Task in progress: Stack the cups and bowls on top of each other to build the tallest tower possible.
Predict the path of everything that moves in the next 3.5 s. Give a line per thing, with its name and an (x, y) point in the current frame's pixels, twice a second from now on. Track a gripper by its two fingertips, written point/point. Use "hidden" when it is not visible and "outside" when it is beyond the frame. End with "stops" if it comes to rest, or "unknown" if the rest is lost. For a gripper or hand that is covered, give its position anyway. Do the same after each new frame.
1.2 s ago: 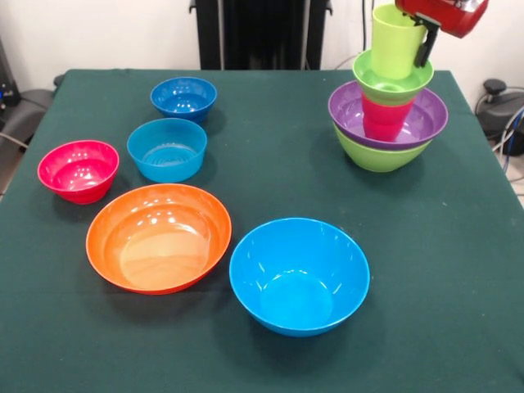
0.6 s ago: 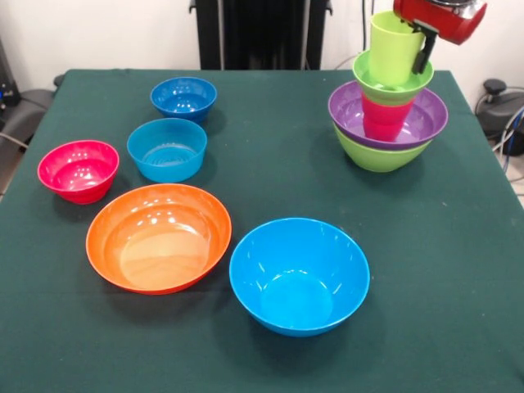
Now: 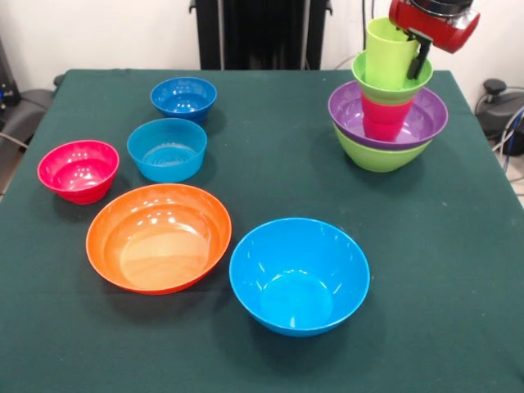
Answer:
lime green cup: (390, 56) (399, 66) (399, 64) (399, 64) (399, 64) (396, 64) (388, 62) (390, 63)
gripper: (409, 76)/(409, 76) (419, 81)/(400, 71) (422, 84)/(397, 70) (422, 83)/(397, 70) (424, 81)/(398, 68) (426, 80)/(399, 67) (436, 56)/(409, 43) (456, 18)/(427, 5)

